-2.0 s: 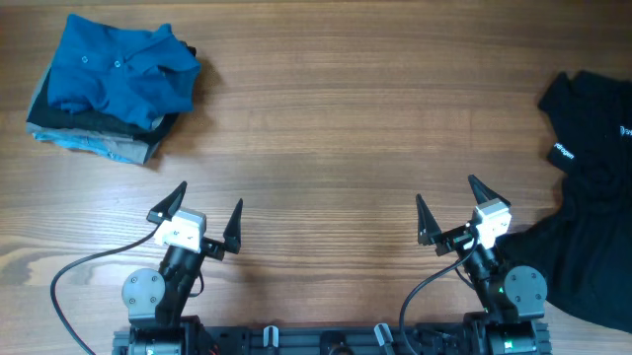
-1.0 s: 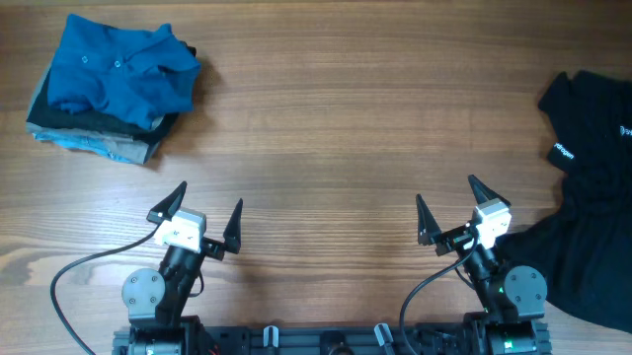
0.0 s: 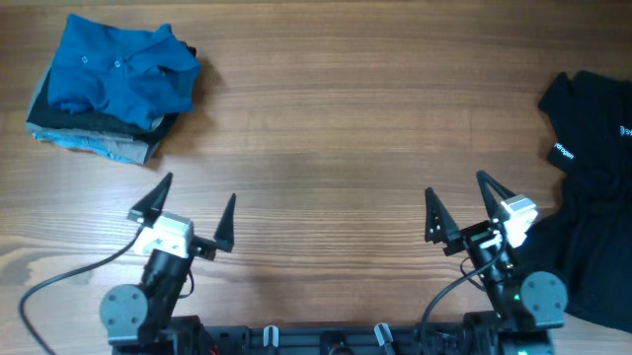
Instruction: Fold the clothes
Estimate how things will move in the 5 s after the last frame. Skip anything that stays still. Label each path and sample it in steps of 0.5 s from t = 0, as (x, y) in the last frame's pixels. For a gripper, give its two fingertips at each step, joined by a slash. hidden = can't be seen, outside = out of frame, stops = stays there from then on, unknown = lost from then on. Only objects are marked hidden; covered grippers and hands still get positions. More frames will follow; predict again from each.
black polo shirt with white logo: (595, 205) (595, 205) (594, 205) (587, 203) (496, 183) (436, 171) (444, 171) (481, 172) (489, 173) (489, 173) (463, 168)
robot's left gripper: (171, 173)/(230, 192) (156, 144)/(214, 153) (161, 128)/(218, 135) (166, 128)/(221, 136) (121, 103)/(187, 105) (125, 103)/(186, 103) (231, 114)/(266, 123) (234, 114)/(270, 124) (333, 132)/(336, 134) (362, 156)/(363, 156) (273, 109)/(273, 109)
robot's right gripper: (429, 190)/(477, 174) (415, 138)/(456, 145) (540, 113)/(575, 141) (544, 138)/(545, 138) (277, 155)/(289, 150) (379, 104)/(402, 107) (531, 192)/(531, 192) (628, 184)/(628, 184) (608, 88)/(610, 91) (556, 117)/(560, 121) (510, 174)/(513, 178)

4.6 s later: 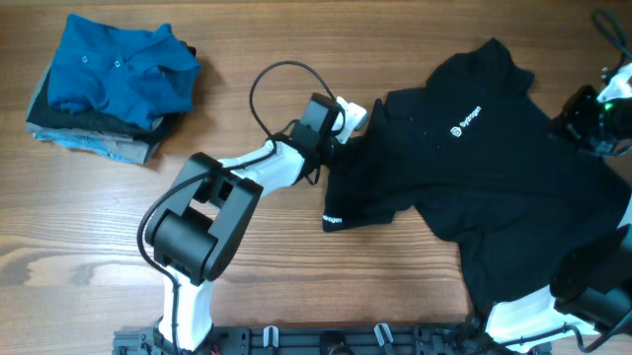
black polo shirt with white logo: (489, 173) (457, 167) (425, 161) (412, 159) (385, 149) (345, 135) (370, 137) (409, 139) (409, 139) (429, 148) (453, 160)
robot's left gripper: (356, 149)/(356, 149) (243, 109)/(243, 109) (232, 84)/(246, 83) (304, 91)/(318, 96) (297, 95)/(298, 96) (239, 99)/(254, 99) (221, 84)/(256, 84) (249, 118)/(276, 121) (255, 133)/(283, 136) (250, 132)/(288, 137) (331, 127)/(333, 128)
robot's right gripper: (546, 127)/(550, 132) (500, 186)/(504, 190) (521, 179)/(521, 180) (575, 117)/(580, 127) (515, 127)/(524, 136) (463, 163)/(481, 178) (506, 154)/(506, 154) (589, 104)/(604, 134) (495, 211)/(495, 211) (564, 243)/(565, 243) (577, 172)/(580, 179)

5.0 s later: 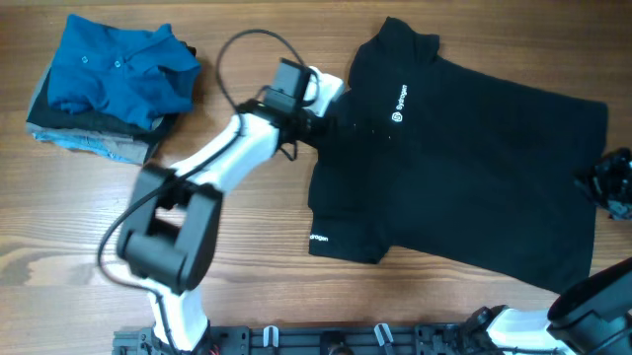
black polo shirt with white logo: (453, 160) (425, 155) (397, 151) (389, 150) (385, 149) (360, 144) (377, 146) stops
robot's left gripper: (331, 127)/(333, 128) (277, 126)/(277, 126) (234, 133)/(266, 132) (250, 110)/(280, 113) (295, 110)/(296, 110) (250, 106)/(280, 110) (235, 103)/(277, 107) (225, 137)/(268, 141) (236, 222)/(267, 217) (254, 250)/(288, 247) (258, 246)/(286, 244)
robot's right gripper: (577, 172)/(580, 179) (514, 165)/(522, 173) (489, 206)/(491, 208) (573, 154)/(578, 166) (501, 151)/(508, 161) (470, 182)/(471, 182) (497, 171)/(507, 183) (516, 160)/(522, 168) (504, 188)/(517, 207) (494, 225)/(517, 257) (510, 247)/(510, 248)

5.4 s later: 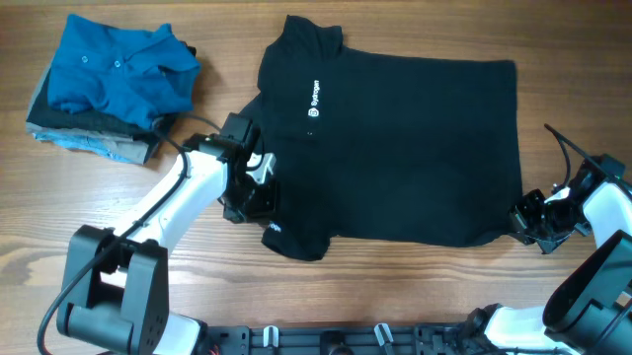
black polo shirt with white logo: (380, 145) (380, 145) (380, 145) (380, 139) (380, 125) (380, 115) (380, 115) (380, 115) (380, 115) (378, 115) (378, 122)
robot's left gripper: (277, 220)/(277, 220) (249, 227)/(280, 224) (266, 240)/(266, 240) (261, 213)/(261, 213) (271, 142)/(271, 142) (262, 127)/(262, 127) (260, 113)/(270, 113) (232, 165)/(262, 166) (245, 173)/(246, 173) (240, 170)/(241, 170) (230, 173)/(230, 173)
robot's right gripper: (506, 229)/(506, 229) (504, 224)/(504, 224) (503, 226)/(504, 227) (510, 236)/(511, 237) (505, 181)/(505, 181) (517, 154)/(517, 155) (518, 133)/(525, 148) (510, 178)/(525, 204) (507, 175)/(523, 199) (484, 174)/(499, 191) (504, 193)/(504, 194)

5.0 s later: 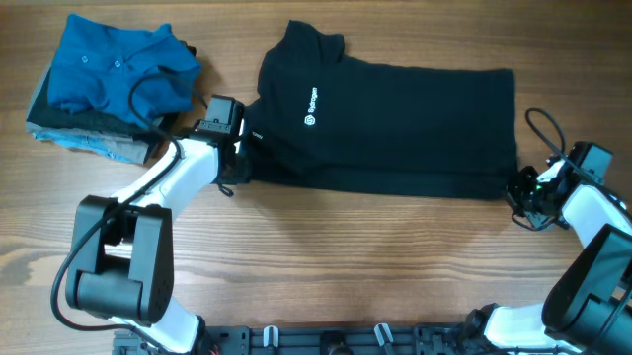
black polo shirt with white logo: (378, 122) (380, 122) (380, 122) (380, 122) (383, 124) (383, 129) (379, 142) stops
robot's left gripper: (230, 173)/(230, 173) (232, 173)/(262, 175) (245, 184)/(258, 185) (227, 177)/(227, 177) (222, 175)/(253, 175) (242, 186)/(242, 186) (211, 170)/(241, 168) (261, 168)/(283, 171) (273, 171)/(302, 181) (291, 190)/(314, 201) (301, 187)/(302, 187)
robot's right gripper: (504, 193)/(504, 194) (508, 193)/(509, 193) (508, 194)/(509, 194) (508, 195)/(508, 195) (509, 198)/(509, 199) (504, 213)/(504, 213) (504, 201)/(517, 219) (506, 192)/(524, 221) (532, 164)/(548, 195) (523, 155)/(538, 183) (523, 155)/(538, 183)

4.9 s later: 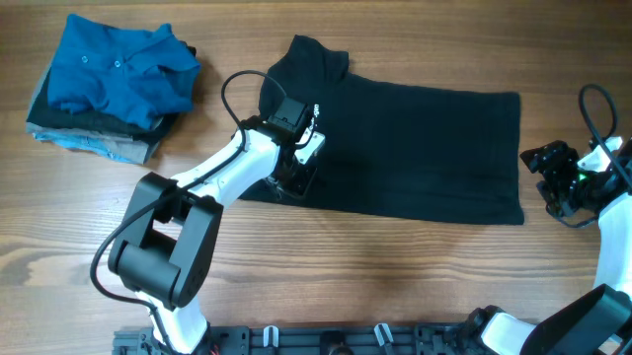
robot's left gripper: (297, 185)/(305, 189) (298, 166)/(299, 166) (303, 138)/(304, 139) (297, 156)/(297, 156) (304, 128)/(304, 128) (291, 139)/(291, 139) (283, 133)/(283, 133) (270, 169)/(270, 169) (270, 168)/(271, 168) (266, 168)/(275, 169) (264, 167)/(277, 169)
robot's right gripper: (523, 155)/(538, 183) (523, 155)/(538, 183) (522, 155)/(538, 183) (522, 155)/(538, 183) (523, 155)/(538, 182) (523, 155)/(538, 182) (524, 158)/(538, 182) (470, 185)/(471, 186) (474, 157)/(475, 158) (487, 178)/(489, 180) (524, 137)/(526, 140)

